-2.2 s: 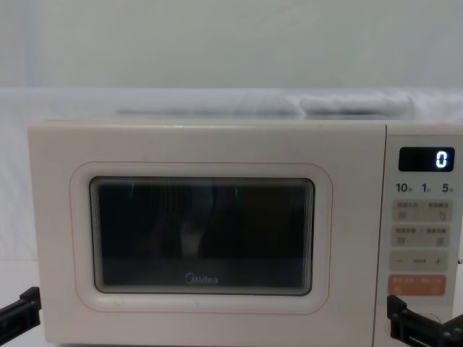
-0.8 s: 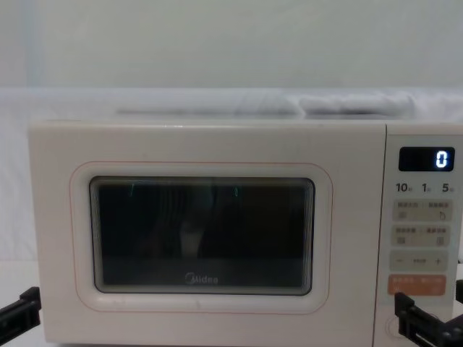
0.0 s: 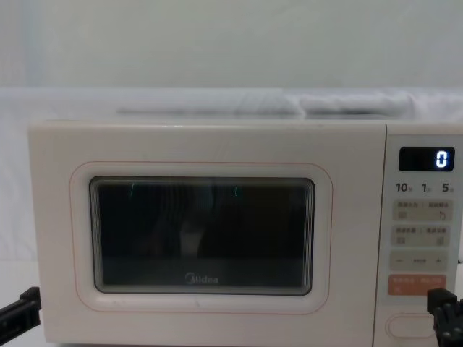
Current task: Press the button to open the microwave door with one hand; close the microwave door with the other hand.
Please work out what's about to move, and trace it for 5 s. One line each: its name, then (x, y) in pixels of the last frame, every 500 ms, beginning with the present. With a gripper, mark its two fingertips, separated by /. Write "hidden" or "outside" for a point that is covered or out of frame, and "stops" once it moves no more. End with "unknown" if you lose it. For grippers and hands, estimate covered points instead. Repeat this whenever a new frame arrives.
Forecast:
right gripper: (432, 299)/(440, 296) (432, 299)/(440, 296) (432, 299)/(440, 296) (428, 302)/(436, 300) (421, 308)/(429, 306) (414, 314)/(422, 311) (405, 324)/(411, 322) (396, 334)/(403, 331) (402, 331)/(408, 328) (407, 325)/(414, 322) (408, 323)/(415, 320)

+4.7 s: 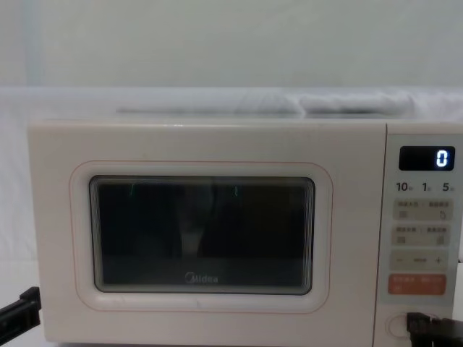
cream microwave door: (208, 233) (207, 234) (206, 234) (205, 234) (200, 237) (168, 251) (75, 256) (52, 258) (61, 257) stops
right gripper: (409, 322)/(416, 320) (407, 323)/(414, 321) (405, 323)/(411, 321) (402, 323)/(409, 321) (398, 322)/(405, 320) (397, 323)/(403, 321) (408, 325)/(415, 322) (419, 327)/(426, 324) outside outside outside

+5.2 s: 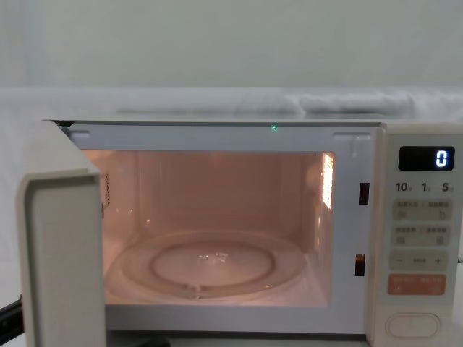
left gripper: (35, 296)/(0, 286) (35, 296)/(0, 286) (35, 296)/(0, 286) (35, 296)/(0, 286) (35, 296)/(0, 286) (35, 296)/(0, 286) (27, 295)/(0, 287) (17, 293)/(0, 288) outside outside outside

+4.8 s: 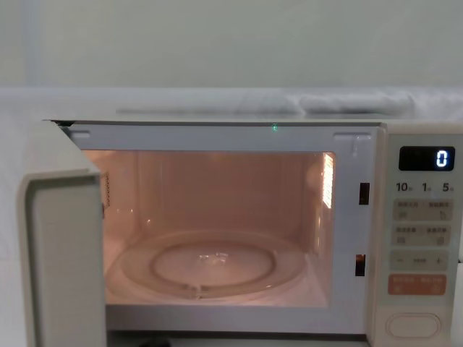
cream microwave door: (61, 257) (61, 257) (61, 257) (61, 257) (61, 257) (61, 257) (61, 257) (107, 257) (165, 255) (192, 250) (208, 245)
left gripper: outside outside outside outside outside outside (0, 158)/(0, 154) (61, 172)/(56, 168) (170, 155)/(162, 152) (272, 176)/(263, 173) (296, 170)/(288, 168)

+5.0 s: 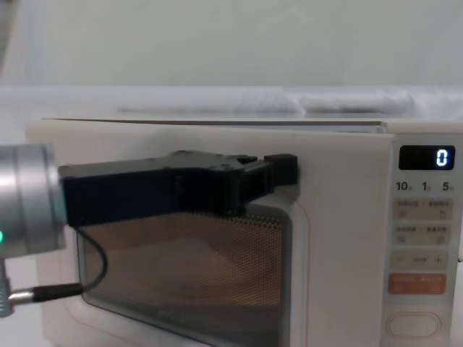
cream microwave door: (208, 245) (214, 241) (215, 239) (213, 235) (211, 234) (206, 229) (209, 231) stops
left gripper: (296, 170)/(288, 168) (291, 173)/(283, 171) (308, 173)/(301, 171) (331, 164)/(324, 162) (343, 160)/(336, 158) (330, 153)/(323, 151) (334, 141)/(327, 140) (330, 143)/(322, 141) (265, 160)/(257, 158) (184, 169)/(175, 167) outside

